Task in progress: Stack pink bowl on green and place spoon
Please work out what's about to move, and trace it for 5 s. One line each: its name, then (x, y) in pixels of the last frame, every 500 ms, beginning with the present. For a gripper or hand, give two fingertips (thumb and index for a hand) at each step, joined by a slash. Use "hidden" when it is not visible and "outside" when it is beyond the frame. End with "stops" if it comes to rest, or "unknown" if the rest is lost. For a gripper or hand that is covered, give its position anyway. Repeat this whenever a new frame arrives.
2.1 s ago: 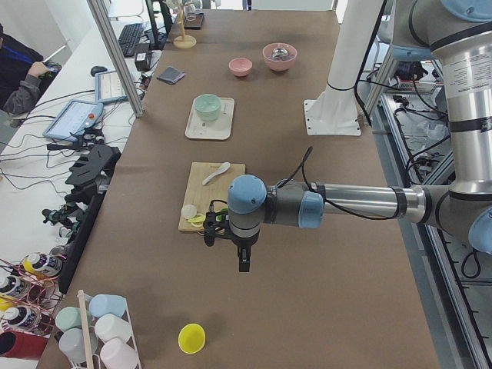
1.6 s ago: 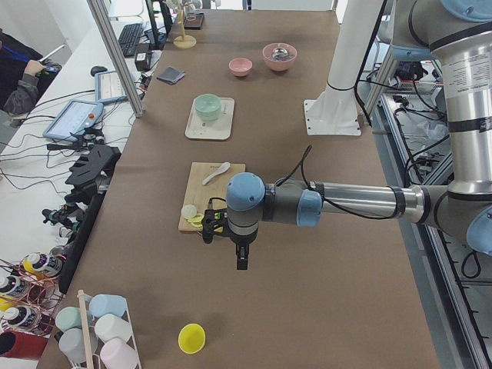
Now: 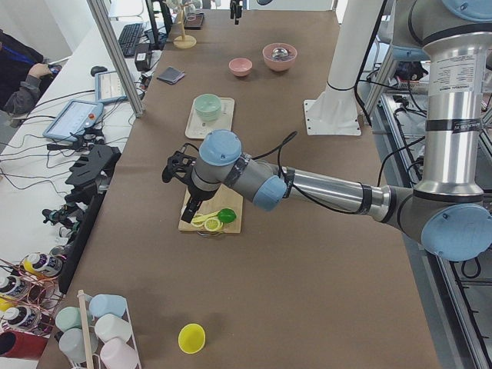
small pink bowl: (240, 67) (240, 67) (240, 67) (238, 67) (232, 68) (221, 69) (212, 77) (205, 87) (206, 94) (206, 99) (206, 100)
person's hand: (48, 66)/(52, 72) (41, 63)/(48, 70) (35, 59)/(43, 68) (43, 64)/(50, 71) (49, 67)/(55, 74) stops
robot's right gripper: (238, 25)/(234, 19) (235, 48)/(232, 41) (236, 62)/(235, 58) (237, 63)/(237, 60) (234, 60)/(234, 60) (222, 61)/(222, 60) (215, 67)/(215, 67) (208, 82)/(208, 82) (209, 90)/(209, 89) (210, 92)/(210, 92) (212, 94)/(212, 93)

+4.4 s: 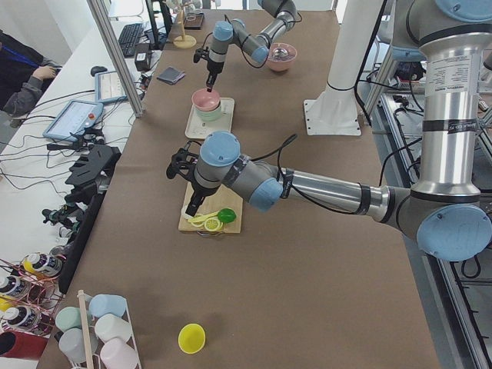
robot's left gripper: (192, 210)/(205, 187) (192, 210)/(205, 187) (192, 210)/(205, 187) (189, 208)/(203, 185) (184, 195)/(197, 173) (192, 182)/(198, 160) (206, 180)/(203, 162) (209, 183)/(203, 167) (209, 182)/(202, 169) (210, 181)/(205, 172) (210, 180)/(206, 173)
robot's right gripper: (210, 91)/(210, 91) (212, 93)/(212, 93) (210, 94)/(210, 93) (205, 96)/(209, 89) (199, 79)/(203, 71) (205, 45)/(204, 39) (215, 24)/(214, 18) (229, 13)/(225, 6) (233, 12)/(229, 5) stops

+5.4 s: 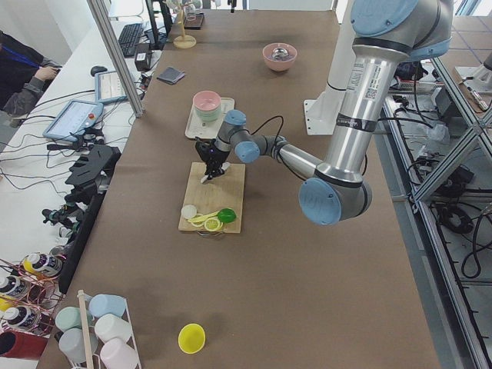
white spoon: (216, 171) (214, 156) (210, 137) (204, 111) (206, 107) (208, 102) (207, 103) (207, 106) (206, 107) hidden hidden
robot's left gripper: (209, 179)/(207, 175) (209, 170)/(207, 167) (203, 141)/(201, 139) (193, 115)/(192, 113) (194, 106)/(193, 103) (203, 105)/(201, 103) (206, 105)/(203, 101) (209, 107)/(202, 95) (213, 114)/(209, 102) (200, 145)/(207, 132) (191, 198)/(202, 180)
robot's right gripper: (234, 13)/(231, 6) (235, 13)/(232, 6) (237, 13)/(234, 6) (240, 12)/(237, 5) (243, 11)/(240, 4) (244, 11)/(240, 4) (244, 11)/(240, 3) (244, 11)/(240, 3) (245, 10)/(242, 3) (247, 7)/(244, 0) (249, 3)/outside

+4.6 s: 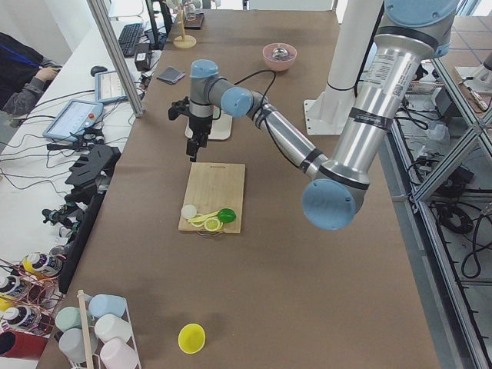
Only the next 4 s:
robot's left gripper: (195, 159)/(204, 146) (194, 218)/(204, 198) (202, 259)/(208, 234) (221, 269)/(227, 241) (223, 262)/(230, 234) (224, 261)/(231, 234) (227, 262)/(234, 235) stops

